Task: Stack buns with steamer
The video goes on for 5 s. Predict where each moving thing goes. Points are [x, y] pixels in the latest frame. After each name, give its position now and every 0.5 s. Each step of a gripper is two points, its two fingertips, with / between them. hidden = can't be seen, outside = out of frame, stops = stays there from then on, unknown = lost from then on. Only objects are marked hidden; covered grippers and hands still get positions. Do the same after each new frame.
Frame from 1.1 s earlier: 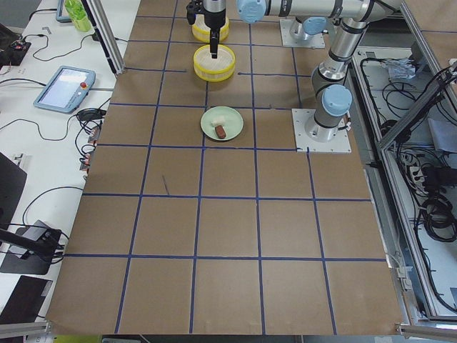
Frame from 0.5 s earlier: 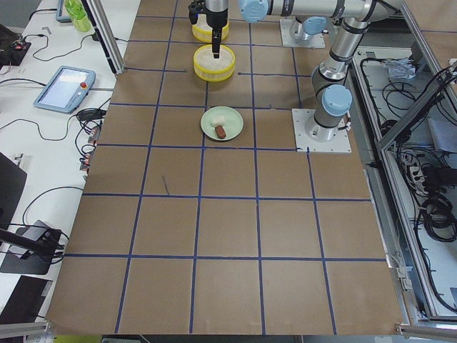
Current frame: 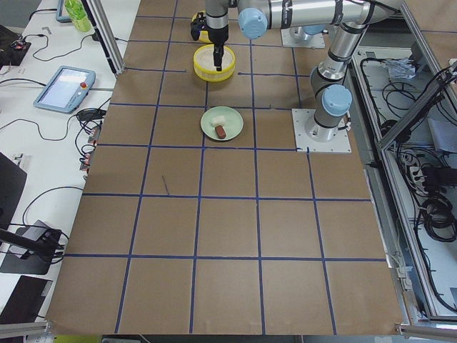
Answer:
white bun: [218, 121] [218, 121] [218, 121] [215, 118] [212, 110] [212, 86] [213, 62] hidden hidden hidden hidden
yellow steamer tray: [210, 26] [210, 26] [210, 26] [210, 26] [210, 26] [210, 26] [210, 26] [209, 28] [208, 29] [208, 33] [213, 45]
robot's left gripper: [220, 71]/[222, 56] [221, 104]/[223, 89] [219, 120]/[221, 106] [217, 121]/[218, 116] [210, 110]/[210, 110] [206, 75]/[206, 74] [211, 55]/[211, 55] [215, 55]/[213, 49] [209, 64]/[208, 51] [206, 93]/[208, 79] [214, 119]/[216, 105]
robot's right gripper: outside outside outside outside [213, 5]/outside [210, 16]/[211, 10] [211, 16]/[211, 15] [210, 10]/[210, 9] [210, 4]/[210, 3] [210, 25]/[210, 25] [214, 37]/[214, 36]

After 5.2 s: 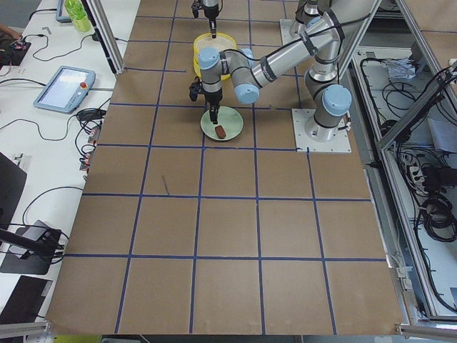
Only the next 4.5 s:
brown bun: [221, 131] [221, 131] [218, 116] [213, 92] [209, 70] [210, 59] [211, 47] [212, 40] stops
robot's left gripper: [216, 124]/[218, 110] [220, 131]/[221, 118] [222, 129]/[222, 127] [217, 105]/[217, 104] [211, 64]/[211, 64] [212, 44]/[211, 43] [208, 47]/[206, 33] [200, 60]/[202, 44] [210, 56]/[213, 41] [214, 60]/[217, 45]
robot's right gripper: [215, 39]/[215, 38] [215, 40]/[215, 39] [215, 40]/[215, 39] [215, 41]/[215, 38] [211, 26]/[212, 16] outside outside stops

